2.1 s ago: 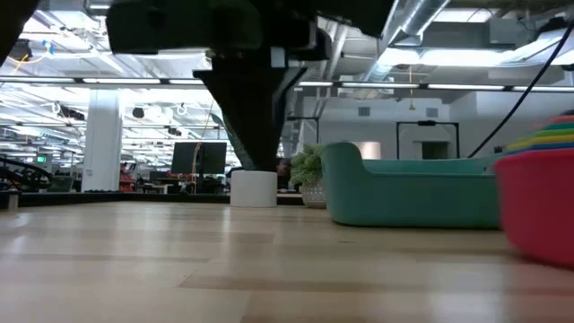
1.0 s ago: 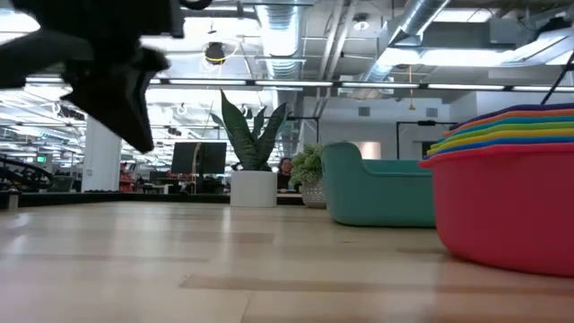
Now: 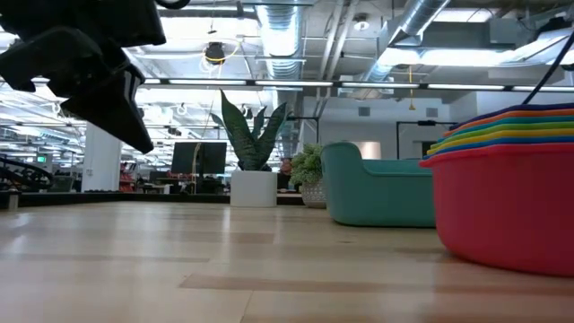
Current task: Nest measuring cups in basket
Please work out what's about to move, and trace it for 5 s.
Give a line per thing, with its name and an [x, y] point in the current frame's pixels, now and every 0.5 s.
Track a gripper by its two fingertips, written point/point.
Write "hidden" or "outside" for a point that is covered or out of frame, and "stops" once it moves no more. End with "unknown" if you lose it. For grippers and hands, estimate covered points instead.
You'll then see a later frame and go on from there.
stack of colorful nested measuring cups: [525, 190] [520, 190] [517, 189] [513, 189] [497, 190] [491, 190] stops
robot's left gripper: [149, 151]/[149, 151] [153, 149]/[153, 149] [162, 152]/[162, 152] [162, 152]/[162, 152] [162, 151]/[162, 151] [163, 151]/[163, 151] [171, 153]/[171, 153] [173, 154]/[173, 154] [170, 156]/[170, 156] stops
robot's right gripper: outside outside outside outside [531, 194]/[530, 192] [544, 212]/[542, 211] outside outside outside outside/[533, 82] [539, 79]/[470, 85]

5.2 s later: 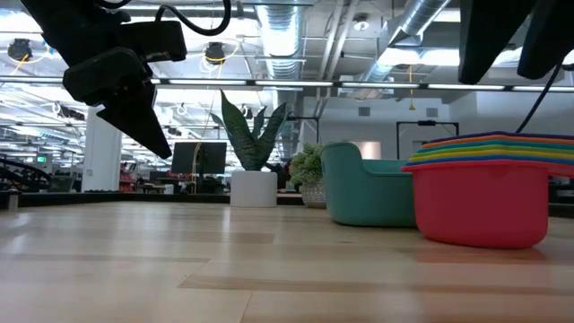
stack of colorful nested measuring cups: [489, 189] [489, 189] [482, 189] [477, 189] [477, 188] [480, 189] [485, 189] [510, 188] [517, 175] [497, 132] [459, 106]
robot's left gripper: [168, 157]/[168, 157] [168, 157]/[168, 157] [171, 155]/[171, 155] [178, 151]/[178, 151] stops
robot's right gripper: [526, 81]/[465, 87] [511, 130]/[463, 118] [523, 206]/[473, 178] [507, 207]/[464, 182] [504, 210]/[479, 195] [501, 208]/[482, 197] [508, 192]/[488, 182] [533, 178]/[509, 169] [527, 159]/[505, 150] [519, 115]/[499, 112] [422, 84]/[413, 80]

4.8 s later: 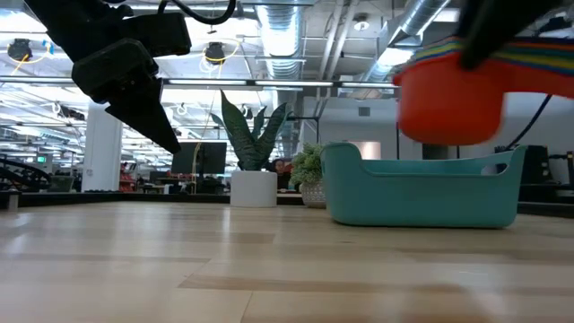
stack of colorful nested measuring cups: [471, 88] [441, 134] [429, 163] [429, 178] [428, 185] stops
robot's left gripper: [177, 152]/[177, 152] [177, 152]/[177, 152] [177, 152]/[177, 152] [177, 152]/[177, 152] [176, 152]/[176, 152] [114, 177]/[114, 177] [92, 85]/[92, 85] [102, 32]/[102, 32] [116, 49]/[116, 49] [118, 53]/[118, 53] [112, 50]/[112, 50]
robot's right gripper: [460, 72]/[449, 70] [407, 118]/[398, 114] [401, 163]/[393, 158] [409, 169]/[398, 162] [426, 143]/[405, 134] [476, 22]/[441, 38] outside outside [569, 25]/[504, 59] [539, 25]/[489, 54] [539, 26]/[489, 57]

